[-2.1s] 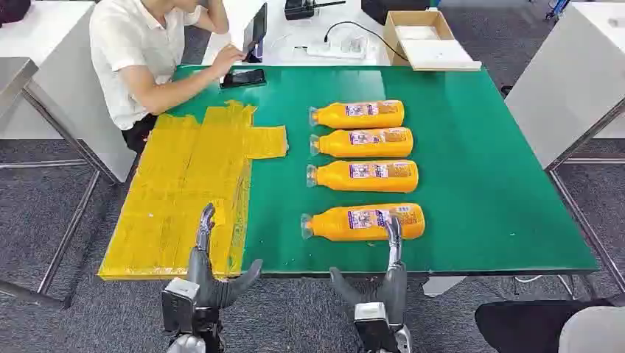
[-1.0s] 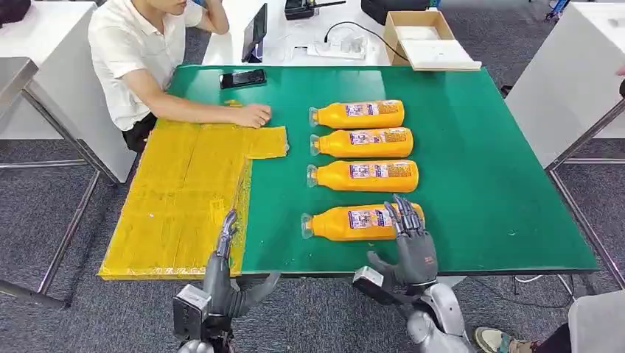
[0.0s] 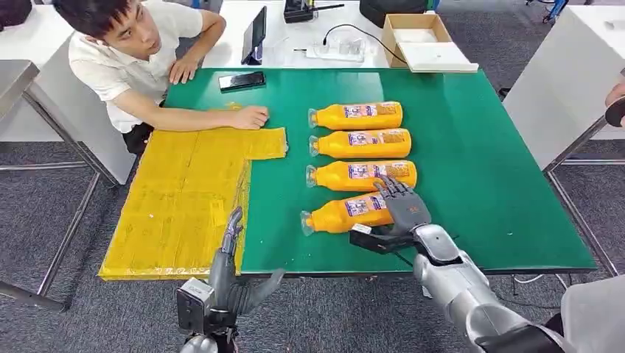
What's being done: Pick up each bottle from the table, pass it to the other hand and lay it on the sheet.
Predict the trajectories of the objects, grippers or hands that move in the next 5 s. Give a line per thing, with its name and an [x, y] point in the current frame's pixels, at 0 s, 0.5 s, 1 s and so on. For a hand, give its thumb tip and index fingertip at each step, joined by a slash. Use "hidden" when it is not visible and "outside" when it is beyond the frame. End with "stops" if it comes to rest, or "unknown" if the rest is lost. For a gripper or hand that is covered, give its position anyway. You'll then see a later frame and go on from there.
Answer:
orange detergent bottle: [359, 212] [350, 216] [341, 221] [330, 220] [295, 232] [246, 255] [225, 259] [225, 259] [227, 256] [210, 235] [199, 216]
left robot hand: [282, 270]/[240, 207] [277, 266]/[235, 207] [272, 261]/[230, 207] [273, 266]/[237, 212] [278, 273]/[249, 216] [275, 272]/[250, 217] [263, 265]/[240, 220] [258, 264]/[236, 230] [256, 261]/[226, 232] [234, 246]/[204, 214] [217, 232]/[194, 196]
right robot hand: [376, 232]/[375, 183] [369, 237]/[365, 192] [362, 242]/[355, 200] [346, 244]/[345, 200] [316, 255]/[314, 207] [284, 278]/[267, 227] [265, 292]/[248, 235] [248, 310]/[239, 238] [263, 325]/[256, 254] [301, 304]/[303, 238] [330, 283]/[340, 221]

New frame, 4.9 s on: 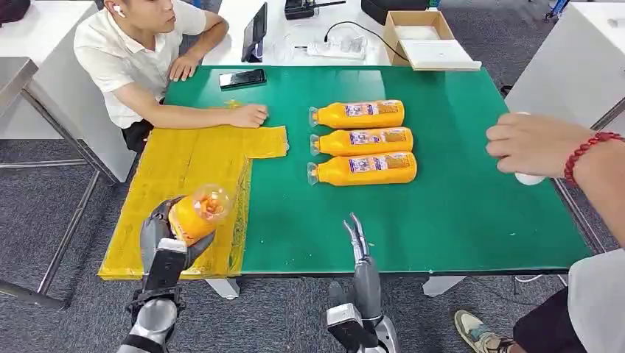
orange detergent bottle: [195, 216] [215, 214] [220, 209] [220, 209] [220, 209] [220, 209] [220, 209] [211, 194] [219, 115] [216, 113] [216, 108]
orange detergent bottle: [363, 170] [363, 170] [363, 170] [363, 170] [365, 172] [369, 182] [369, 216] [368, 216] [367, 206] [361, 205] [339, 205]
left robot hand: [213, 233]/[186, 197] [232, 226]/[228, 192] [242, 216]/[233, 181] [245, 204]/[214, 161] [227, 199]/[176, 147] [187, 206]/[121, 148] [190, 217]/[116, 167] [198, 217]/[124, 167] [215, 215]/[159, 162] [222, 216]/[171, 163] [245, 227]/[207, 187]
right robot hand: [334, 284]/[345, 221] [312, 279]/[319, 218] [306, 288]/[311, 229] [308, 293]/[317, 234] [312, 294]/[324, 236] [326, 286]/[336, 229] [372, 251]/[378, 201] [376, 241]/[375, 189] [376, 224]/[383, 183] [373, 220]/[377, 189] [352, 237]/[357, 195]
human hand (seated person) on the left: [258, 108]/[268, 115] [258, 108]/[268, 115] [258, 110]/[268, 117] [259, 108]/[269, 115] [283, 128]/[289, 137] [328, 172]/[328, 189] [326, 191]/[327, 207] [238, 185]/[236, 202] [239, 106]/[228, 123] [239, 147]/[240, 157] [238, 143]/[238, 153]
human hand (seated person) on the right: [174, 64]/[170, 80] [174, 64]/[170, 80] [176, 67]/[173, 83] [176, 65]/[172, 81] [178, 64]/[175, 80] [184, 64]/[183, 79] [188, 64]/[187, 78] [179, 65]/[176, 81] stops
human hand with red bracelet on the left: [520, 119]/[499, 123] [522, 123]/[501, 127] [580, 92]/[556, 97] outside outside outside outside outside outside outside outside

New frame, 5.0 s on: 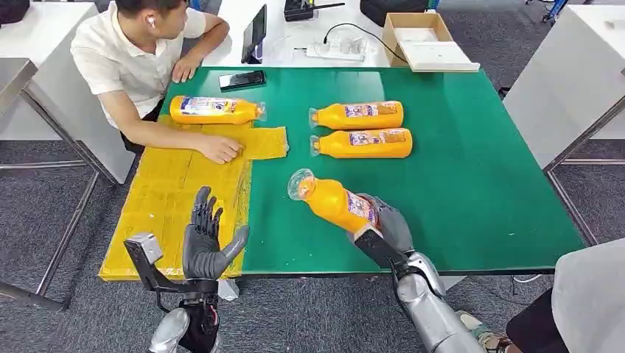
orange detergent bottle: [339, 205] [317, 208] [259, 250] [259, 251] [249, 243] [211, 232] [187, 218] [200, 208] [205, 209] [209, 208] [210, 208]
left robot hand: [245, 227]/[207, 187] [279, 251]/[240, 192] [295, 266]/[265, 203] [295, 267]/[267, 206] [282, 256]/[258, 220] [243, 238]/[208, 210] [209, 226]/[177, 196] [210, 223]/[206, 186] [224, 225]/[220, 189] [231, 229]/[234, 179] [225, 216]/[207, 164]
right robot hand: [352, 237]/[357, 195] [323, 241]/[334, 194] [290, 277]/[276, 228] [287, 279]/[274, 230] [274, 288]/[267, 223] [287, 282]/[286, 218] [291, 294]/[286, 223] [283, 303]/[273, 226] [273, 304]/[258, 225] [275, 301]/[264, 225] [285, 294]/[277, 222]
human hand (seated person) on the left: [238, 143]/[238, 153] [237, 142]/[237, 152] [237, 142]/[237, 152] [237, 142]/[237, 152] [237, 142]/[237, 152] [239, 143]/[239, 153] [241, 143]/[240, 153] [239, 143]/[239, 153] [240, 143]/[240, 152] [241, 144]/[241, 154] [269, 140]/[269, 152]
human hand with red bracelet on the left: outside outside outside outside outside outside [603, 129]/[580, 137] [529, 141]/[500, 149] [532, 150]/[505, 159] [606, 114]/[583, 122] outside

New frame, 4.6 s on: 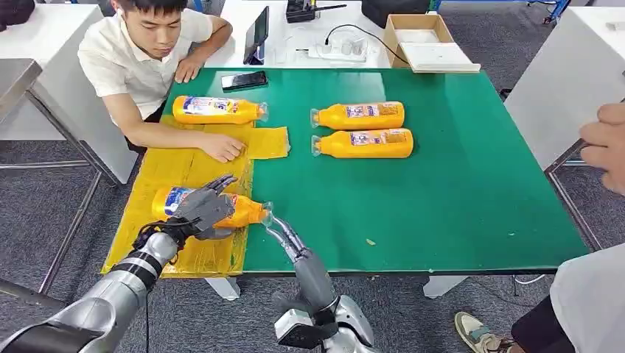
orange detergent bottle: [210, 208] [210, 208] [210, 208] [210, 208] [210, 200] [211, 160] [212, 135] stops
orange detergent bottle: [363, 143] [363, 143] [363, 143] [363, 176] [363, 218] [362, 218] [361, 218] [361, 220] [364, 212] [362, 207] [356, 207]
left robot hand: [232, 230]/[236, 177] [223, 213]/[199, 161] [214, 195]/[162, 144] [211, 205]/[147, 154] [216, 228]/[152, 176] [232, 229]/[173, 176] [243, 231]/[187, 176] [246, 233]/[191, 176] [250, 235]/[194, 176] [253, 237]/[200, 176] [257, 239]/[206, 176]
right robot hand: [275, 300]/[265, 225] [287, 292]/[280, 222] [299, 284]/[295, 218] [334, 261]/[342, 199] [375, 232]/[396, 177] [372, 224]/[388, 178] [372, 221]/[380, 180] [375, 228]/[374, 182] [380, 230]/[379, 185] [383, 230]/[384, 190] [385, 231]/[386, 196]
human hand (seated person) on the left: [241, 144]/[241, 154] [275, 139]/[275, 152] [310, 135]/[310, 150] [322, 159]/[321, 176] [311, 186]/[309, 204] [270, 150]/[269, 166] [232, 141]/[230, 154] [199, 171]/[191, 182] stops

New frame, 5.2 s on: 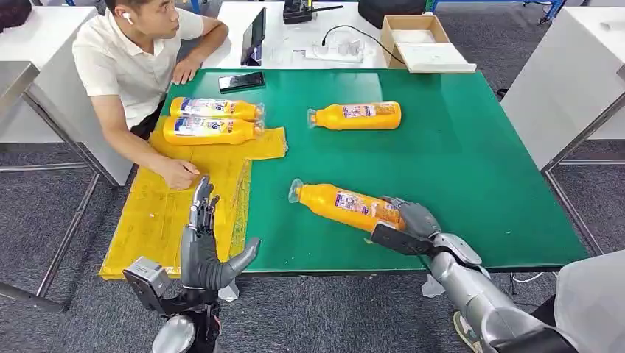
orange detergent bottle: [350, 207] [335, 197] [337, 173] [268, 224] [231, 256] [247, 261] [267, 270] [240, 242] [215, 226] [213, 219] [210, 210]
left robot hand: [258, 239]/[207, 176] [245, 233]/[186, 178] [247, 251]/[212, 196] [255, 264]/[222, 194] [258, 279]/[233, 195] [267, 292]/[252, 214] [289, 296]/[275, 242] [263, 258]/[227, 224] [235, 249]/[195, 213] [225, 237]/[212, 200] [221, 225]/[219, 189]
right robot hand: [379, 232]/[382, 197] [367, 235]/[371, 193] [339, 229]/[372, 186] [294, 272]/[310, 219] [267, 299]/[272, 238] [270, 304]/[275, 243] [278, 312]/[284, 256] [275, 318]/[274, 243] [304, 303]/[306, 226] [353, 282]/[368, 206] [366, 270]/[381, 200]
human hand (seated person) on the left: [198, 172]/[192, 181] [199, 171]/[193, 179] [200, 170]/[194, 178] [201, 170]/[195, 178] [201, 171]/[195, 178] [201, 171]/[195, 178] [201, 171]/[195, 178] [200, 171]/[194, 179] [190, 161]/[186, 171] [190, 148]/[185, 156] [189, 144]/[185, 151]

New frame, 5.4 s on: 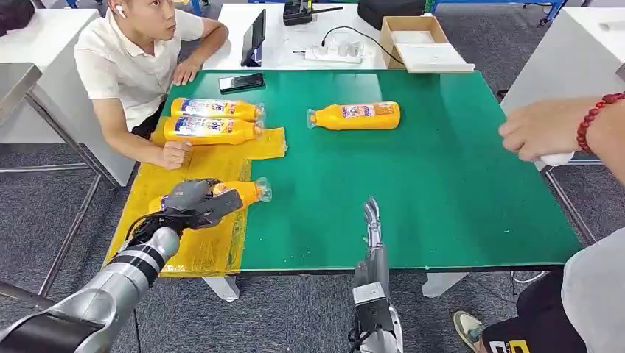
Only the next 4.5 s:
orange detergent bottle: [208, 202] [213, 211] [213, 210] [213, 210] [213, 210] [213, 210] [213, 210] [210, 199] [204, 170] [200, 151]
orange detergent bottle: [358, 115] [358, 115] [358, 115] [358, 115] [359, 115] [362, 151] [364, 205] stops
left robot hand: [221, 216]/[219, 181] [231, 222]/[232, 184] [242, 229]/[242, 181] [251, 236]/[232, 176] [247, 235]/[200, 177] [235, 248]/[176, 197] [240, 256]/[177, 202] [253, 257]/[192, 202] [264, 261]/[211, 203] [270, 265]/[225, 205]
right robot hand: [357, 266]/[366, 204] [353, 263]/[356, 205] [353, 265]/[358, 208] [352, 269]/[363, 212] [352, 271]/[377, 214] [373, 261]/[397, 208] [391, 246]/[400, 196] [381, 242]/[387, 191] [380, 237]/[385, 184] [383, 232]/[388, 180]
human hand (seated person) on the left: [189, 145]/[185, 153] [190, 146]/[186, 154] [191, 145]/[186, 154] [216, 128]/[215, 137] [287, 103]/[286, 117] [332, 135]/[322, 156] [311, 188]/[303, 208] [266, 183]/[267, 203] [238, 156]/[240, 179] [232, 137]/[234, 159]
human hand with red bracelet on the left: [528, 109]/[506, 119] [560, 90]/[536, 97] [593, 64]/[567, 71] outside outside outside outside outside outside outside
human hand (operator) on the right: outside outside outside outside outside outside [582, 76]/[552, 58] [547, 96]/[521, 79] [543, 90]/[526, 71] [540, 85]/[530, 63]

